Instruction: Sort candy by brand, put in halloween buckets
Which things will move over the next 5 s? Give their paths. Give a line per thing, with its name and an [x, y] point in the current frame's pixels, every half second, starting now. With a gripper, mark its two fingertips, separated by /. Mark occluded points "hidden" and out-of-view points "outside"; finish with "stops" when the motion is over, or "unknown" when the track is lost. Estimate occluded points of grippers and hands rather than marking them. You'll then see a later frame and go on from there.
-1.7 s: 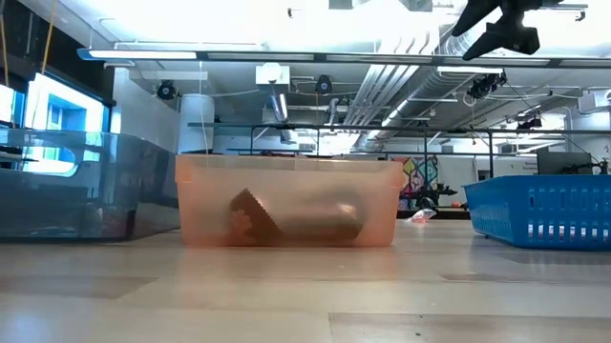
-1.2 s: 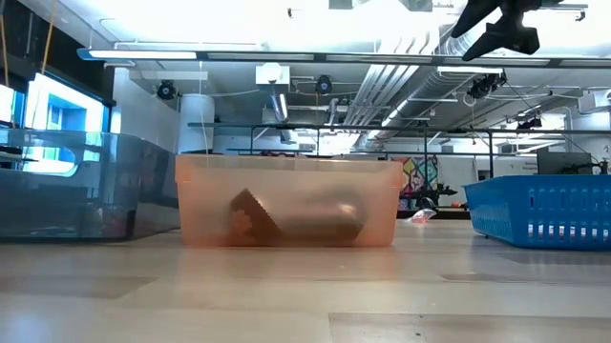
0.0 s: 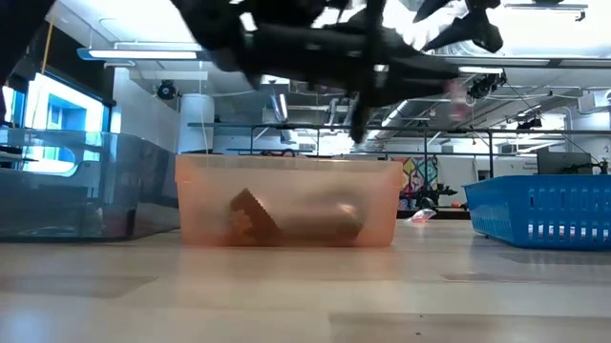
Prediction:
red and white candy packet: [421, 216] [421, 216] [421, 216] [421, 216] [421, 216] [424, 216] [434, 185] [413, 134] [305, 98] [187, 81] [118, 113]
robot's left gripper: [452, 82]/[453, 80] [511, 127]/[526, 109] [347, 155]/[359, 143] [250, 134]/[261, 116] [259, 101]/[270, 87] [262, 99]/[270, 85] [265, 93]/[272, 76] [270, 86]/[275, 65] [243, 35]/[244, 6] [233, 31]/[237, 7] [226, 10]/outside
robot's right gripper: [412, 29]/[424, 51] [413, 10]/[423, 35] [426, 47]/[442, 65] [413, 135]/[434, 142] [413, 207]/[436, 210] [419, 221]/[439, 224] [437, 197]/[439, 197] [415, 133]/[416, 133] [301, 93]/[301, 94] [171, 73]/[171, 75] [99, 92]/[115, 113]

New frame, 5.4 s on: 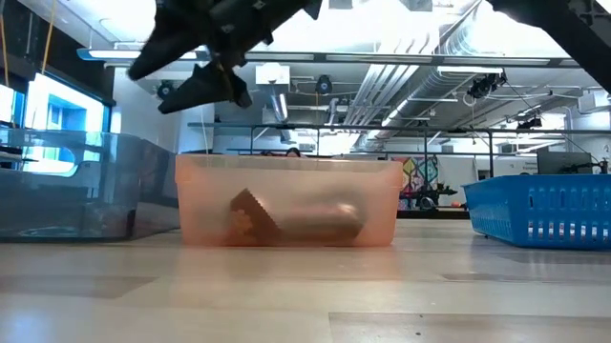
robot's left gripper: outside [228, 9]/outside [120, 129]/[123, 128] [89, 189]/[76, 188] [87, 213]/[70, 214] [101, 191]/[99, 191] [128, 116]/[129, 115] [69, 103]/[65, 95] [69, 70]/[38, 18] outside outside
robot's right gripper: [134, 79]/[162, 111] [305, 116]/[311, 132] [370, 100]/[387, 131] [361, 94]/[377, 128] [361, 93]/[378, 128] [362, 92]/[379, 128] [369, 86]/[383, 124] [371, 86]/[385, 125] stops

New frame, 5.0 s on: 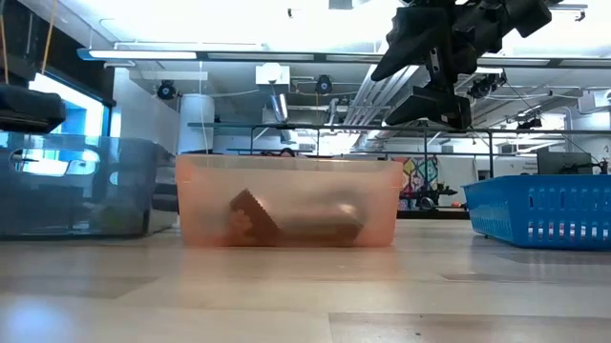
green candy packet: hidden hidden [151, 29] [99, 144] [95, 170] [91, 195] [88, 215] stops
pink candy packet: hidden hidden hidden hidden hidden hidden hidden hidden hidden [292, 99] [235, 100]
robot's left gripper: outside outside [145, 49]/[144, 48] [110, 130]/[108, 122] [169, 93]/[169, 60] [240, 65]/[251, 39] [239, 57]/[251, 33] [242, 55]/[252, 31] [241, 43]/[250, 18] [224, 18]/outside [223, 13]/outside
robot's right gripper: [375, 86]/[388, 126] [379, 91]/[392, 130] [371, 92]/[386, 129] [330, 18]/[344, 59] [352, 75]/[376, 94] [366, 174]/[385, 182] [367, 213]/[383, 216] [361, 223]/[376, 223] [379, 224]/[381, 223] [339, 130]/[340, 130] [223, 105]/[224, 106]

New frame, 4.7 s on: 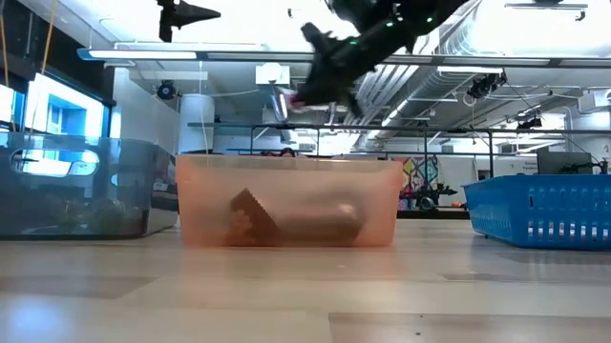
pink candy packet: [292, 99] [197, 100] [119, 176] [73, 222] stops
robot's left gripper: [222, 14]/outside [223, 14]/outside [223, 15]/outside outside outside [225, 4]/outside [229, 3]/outside [228, 6]/outside [227, 9]/outside [227, 7]/outside outside
robot's right gripper: [293, 106]/[294, 107] [194, 107]/[195, 107] [126, 83]/[138, 101] [184, 120]/[192, 132] [320, 126]/[323, 134] [437, 180]/[457, 185] [487, 201]/[508, 204] [498, 222]/[520, 223] [500, 223]/[502, 223] [349, 151]/[350, 152] [188, 106]/[190, 109]

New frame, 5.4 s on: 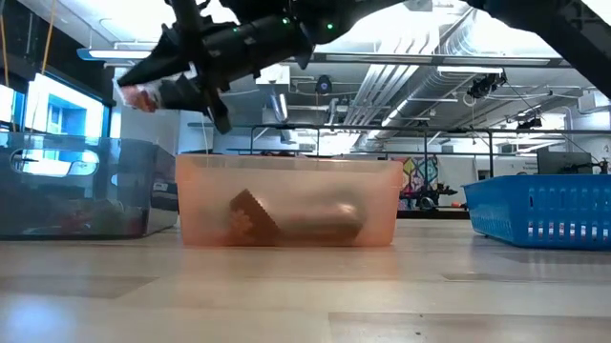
clear bag of red candy: [139, 95] [145, 116] [119, 219] stops
orange candy packet: hidden hidden hidden hidden hidden hidden hidden hidden hidden [109, 70] [110, 152]
robot's left gripper: outside outside outside outside [156, 61]/[162, 27] outside outside outside outside outside [144, 94]/[150, 83]
robot's right gripper: [121, 87]/[131, 104] [129, 85]/[143, 115] [165, 100]/[176, 111] [320, 142]/[320, 149] [417, 143]/[427, 154] [432, 154]/[442, 166] [426, 151]/[436, 162] [426, 150]/[436, 162] [425, 150]/[436, 162] [425, 150]/[436, 162] [416, 131]/[427, 146]

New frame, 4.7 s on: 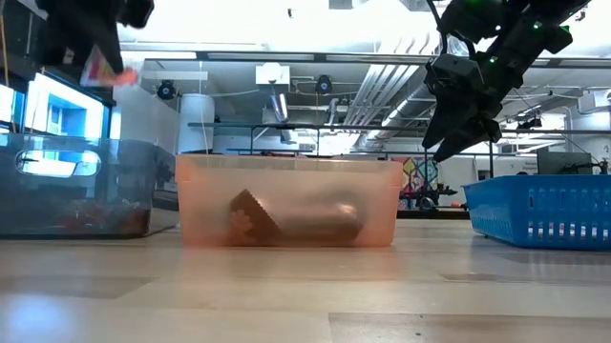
orange candy packet: [109, 70] [111, 207] stops
robot's left gripper: [120, 75]/[121, 73] [150, 98]/[159, 78] [164, 38]/[167, 29] [153, 41]/[153, 41] [145, 31]/[145, 31] [152, 79]/[152, 79] stops
robot's right gripper: [425, 150]/[436, 162] [404, 91]/[412, 108] [419, 16]/[420, 25] [442, 6]/[442, 6] outside outside [501, 24]/[501, 24] [497, 81]/[497, 81] stops

